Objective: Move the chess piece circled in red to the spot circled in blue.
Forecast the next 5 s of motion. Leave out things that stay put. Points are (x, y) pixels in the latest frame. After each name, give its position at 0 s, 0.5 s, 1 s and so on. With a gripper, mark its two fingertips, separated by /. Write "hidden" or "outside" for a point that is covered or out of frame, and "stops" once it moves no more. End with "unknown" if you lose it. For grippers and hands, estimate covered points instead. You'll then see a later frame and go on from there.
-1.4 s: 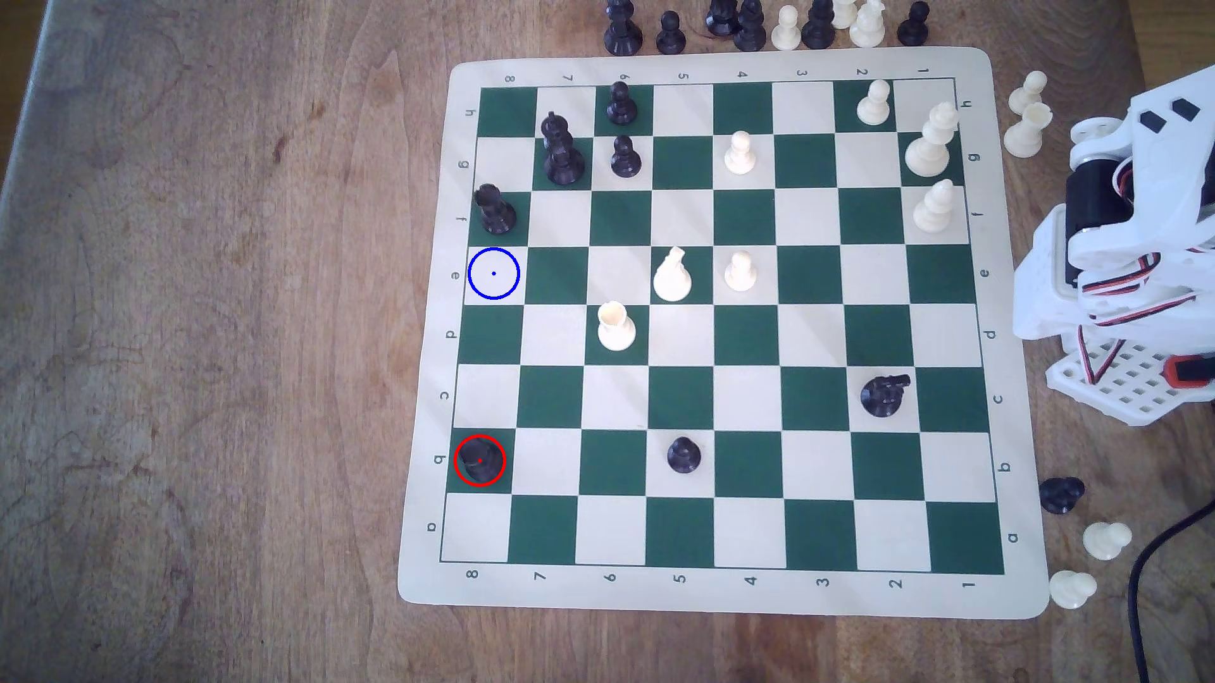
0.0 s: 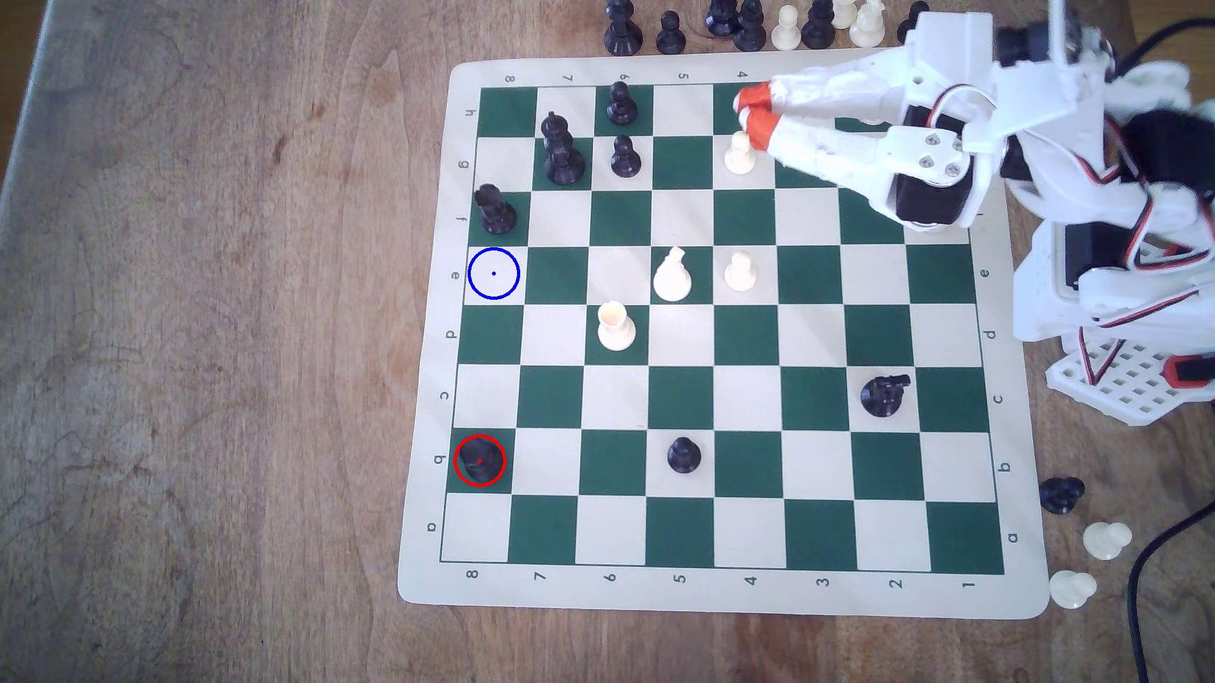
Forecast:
gripper: (719, 153)/(719, 152) (644, 310)/(642, 294) (582, 359)/(580, 328) (511, 391)/(514, 353) (484, 419)/(487, 380) (462, 438)/(464, 396) (463, 453)/(464, 411) (464, 455)/(465, 418) (474, 469)/(475, 438) (459, 469)/(459, 448) (464, 472)/(464, 455)

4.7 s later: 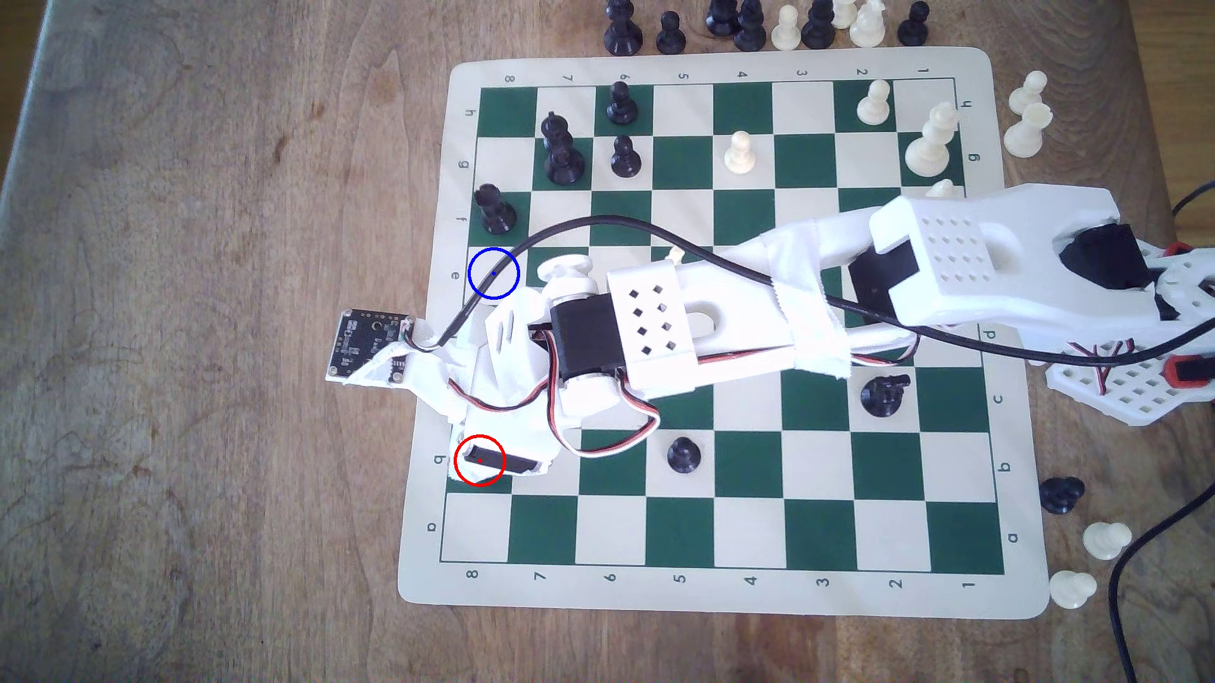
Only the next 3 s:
black rook: hidden hidden (486, 378) (489, 278) (486, 243) (488, 249) (494, 262)
gripper: (458, 469)/(458, 450) (448, 470)/(448, 453) (467, 382)/(469, 365) (463, 292)/(466, 276) (446, 225)/(451, 210) (461, 245)/(465, 231) (463, 270)/(467, 255)

